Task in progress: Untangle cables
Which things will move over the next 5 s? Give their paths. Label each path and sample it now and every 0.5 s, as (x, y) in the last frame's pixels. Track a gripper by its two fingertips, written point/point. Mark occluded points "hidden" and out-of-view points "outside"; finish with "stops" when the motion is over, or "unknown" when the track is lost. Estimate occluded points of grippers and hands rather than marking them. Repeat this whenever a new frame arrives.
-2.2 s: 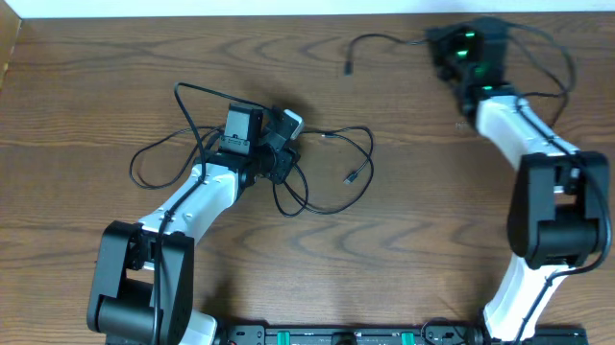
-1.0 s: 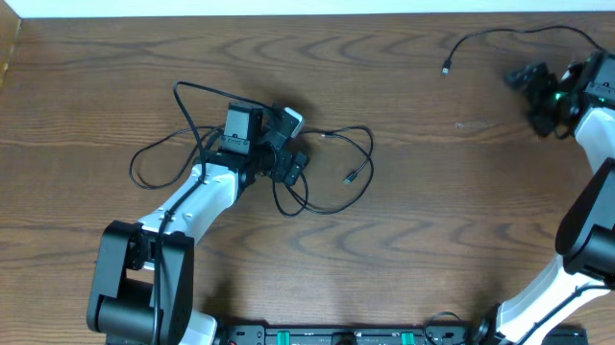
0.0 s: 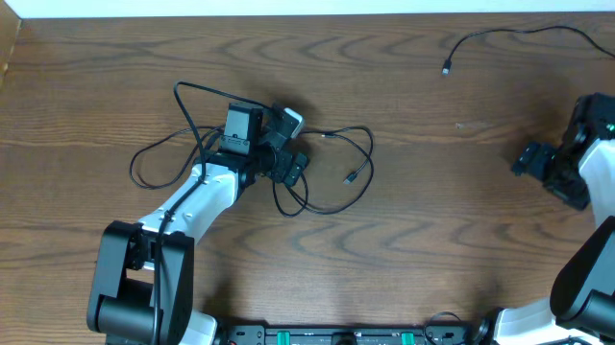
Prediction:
shorter black USB cable: (538, 40) (538, 40) (538, 40) (538, 40) (542, 47) (551, 65) (553, 69) (553, 69) (553, 69) (551, 67) (548, 63)
robot's right gripper: (521, 173)/(565, 199) (511, 188)/(554, 214) (558, 176)/(602, 204) (575, 173)/outside (576, 180)/(603, 200) (579, 152)/(579, 152) (574, 119)/(574, 119) (555, 131)/(572, 148) (575, 162)/(597, 184) (572, 161)/(593, 181) (560, 127)/(578, 145)

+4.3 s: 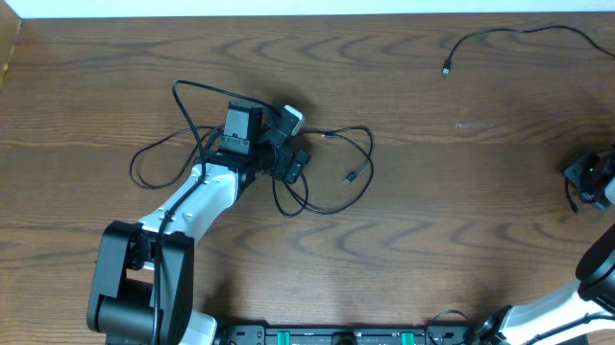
shorter black USB cable: (553, 69) (549, 65) (546, 60) (544, 54) (544, 53) (544, 54) (544, 54) (544, 54) (544, 54) (547, 53) (554, 51)
robot's right gripper: (574, 168)/(596, 189) (567, 143)/(586, 162) (554, 98)/(570, 116) (569, 74)/(582, 94) (550, 84)/(572, 113) (526, 70)/(563, 90) (415, 54)/(456, 57) (388, 60)/(427, 59) (388, 68)/(425, 68) (415, 65)/(452, 68) (468, 60)/(503, 74)

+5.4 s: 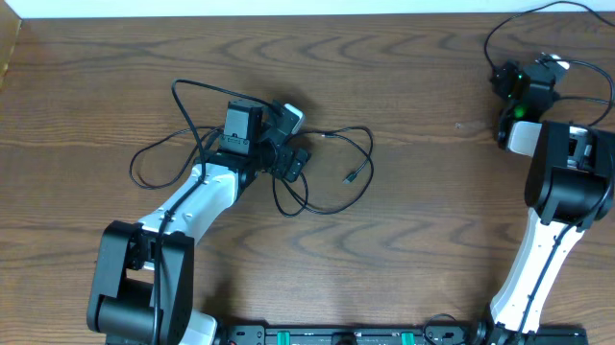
robot's left gripper: (277, 134)/(308, 156) (277, 134)/(308, 156) (277, 134)/(308, 156) (277, 134)/(308, 156) (277, 134)/(308, 156) (242, 143)/(282, 144) (224, 149)/(264, 144) stops
robot's right gripper: (515, 64)/(546, 87) (491, 49)/(522, 66) (407, 36)/(447, 28) (354, 77)/(388, 65) (346, 104)/(382, 94) (354, 143)/(389, 131) (352, 159)/(358, 154) (366, 169)/(366, 169) (353, 183)/(386, 162) (333, 167)/(370, 169) (337, 168)/(378, 178)

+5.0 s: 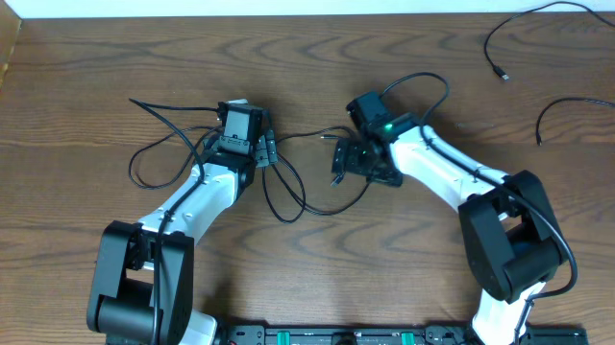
long looped black cable: (269, 167) (269, 167) (269, 167) (294, 150) (338, 137) (372, 127) stops
robot's right gripper: (337, 168)/(378, 178) (333, 174)/(370, 186) (360, 174)/(367, 177) (401, 148)/(403, 149) (476, 149)/(476, 149) (456, 136)/(474, 150) (420, 124)/(458, 138) (388, 114)/(430, 118) (363, 114)/(403, 106) (350, 125)/(387, 115) (348, 127)/(378, 117)

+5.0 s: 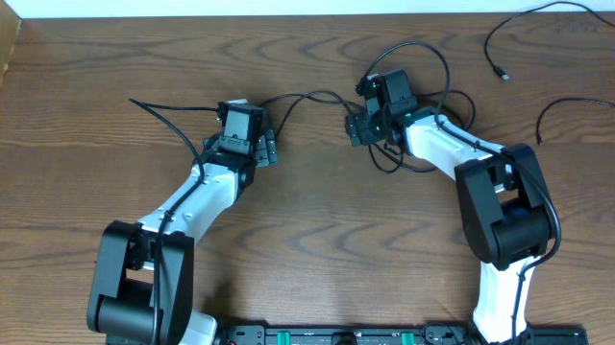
long looped black cable: (373, 126) (367, 126) (362, 120) (364, 91) (368, 56) (365, 56) (373, 64) (398, 78) (421, 90) stops
robot's right gripper: (348, 127)/(378, 117) (346, 128)/(369, 119) (353, 126)/(355, 126) (358, 109)/(358, 109) (363, 11)/(363, 11) outside outside (412, 29)/(412, 29) (391, 46)/(411, 51) (380, 60)/(419, 68) (402, 113)/(448, 115)

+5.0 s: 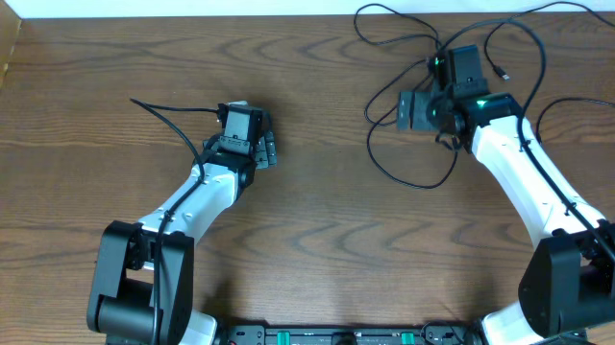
long looped black cable: (423, 92) (423, 92) (423, 92) (423, 92) (423, 83) (423, 72) (424, 62) stops
robot's right gripper: (402, 113)/(448, 115) (397, 168)/(438, 165) (383, 208)/(421, 206) (380, 195)/(422, 195) (386, 174)/(429, 178) (381, 136)/(421, 142) (387, 94)/(426, 101) (386, 88)/(425, 92) (380, 94)/(426, 89) (385, 79)/(440, 70) (388, 107)/(442, 97)

